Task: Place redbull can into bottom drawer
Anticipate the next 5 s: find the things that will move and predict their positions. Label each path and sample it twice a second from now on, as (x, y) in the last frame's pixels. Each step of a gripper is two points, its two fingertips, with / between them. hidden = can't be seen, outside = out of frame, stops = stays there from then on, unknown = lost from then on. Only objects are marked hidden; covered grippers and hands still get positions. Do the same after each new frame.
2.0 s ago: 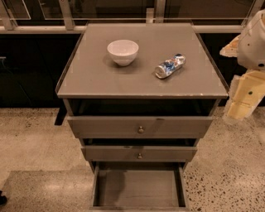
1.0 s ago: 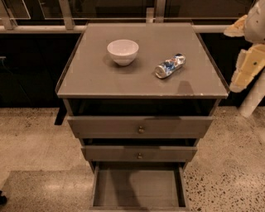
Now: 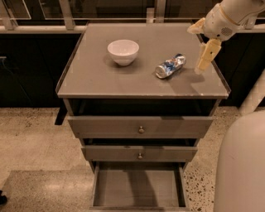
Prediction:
crumpled Red Bull can: (170, 66) (170, 66) (170, 66) (170, 66) (170, 66) (170, 66) (169, 68) (166, 65) (164, 63) (164, 62) (164, 59)
yellow two-finger gripper: (188, 30)/(198, 72) (185, 33)/(194, 74) (182, 36)/(190, 76) (178, 39)/(185, 78) (170, 44)/(179, 81) (166, 49)/(174, 81) (164, 56)/(170, 79) (164, 57)/(167, 72) (164, 58)/(165, 69) (164, 56)/(165, 68) (164, 53)/(165, 65)

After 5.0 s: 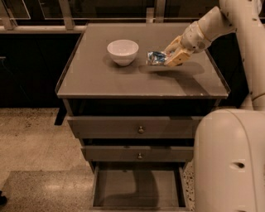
crumpled Red Bull can: (164, 59) (173, 36) (182, 14) (181, 17) (178, 20) (176, 36) (178, 76) (178, 94) (177, 104) (174, 131) (169, 161)
yellow two-finger gripper: (164, 53)/(165, 65) (176, 29)/(174, 45) (187, 6)/(183, 26) (187, 8)/(182, 29) (185, 10)/(178, 33) (184, 27)/(175, 50) (186, 70)/(176, 88) (186, 89)/(176, 105) (185, 99)/(175, 115) (182, 129)/(172, 142) (175, 160)/(166, 171)

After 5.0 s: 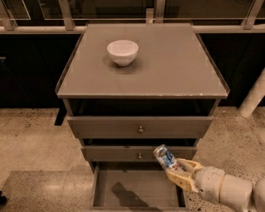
crumpled Red Bull can: (169, 161) (169, 164) (169, 167) (168, 169) (164, 172) (159, 177) (154, 183) (153, 179) (150, 177) stops
yellow two-finger gripper: (175, 160)/(166, 171) (174, 164)/(166, 173) (174, 168)/(166, 175) (172, 172)/(165, 178) (169, 175)/(162, 181) (164, 180)/(158, 185) (160, 185)/(154, 190) (158, 181)/(152, 186) (155, 179)/(149, 184) stops

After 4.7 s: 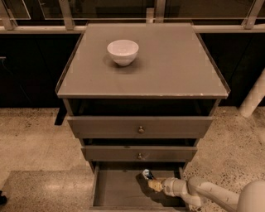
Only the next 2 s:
crumpled Red Bull can: (149, 177) (149, 178) (148, 179) (148, 181) (147, 188)
yellow two-finger gripper: (154, 179)/(148, 183) (153, 180)/(148, 184) (152, 180)/(147, 184) (151, 181)/(146, 185) (148, 181)/(144, 188)

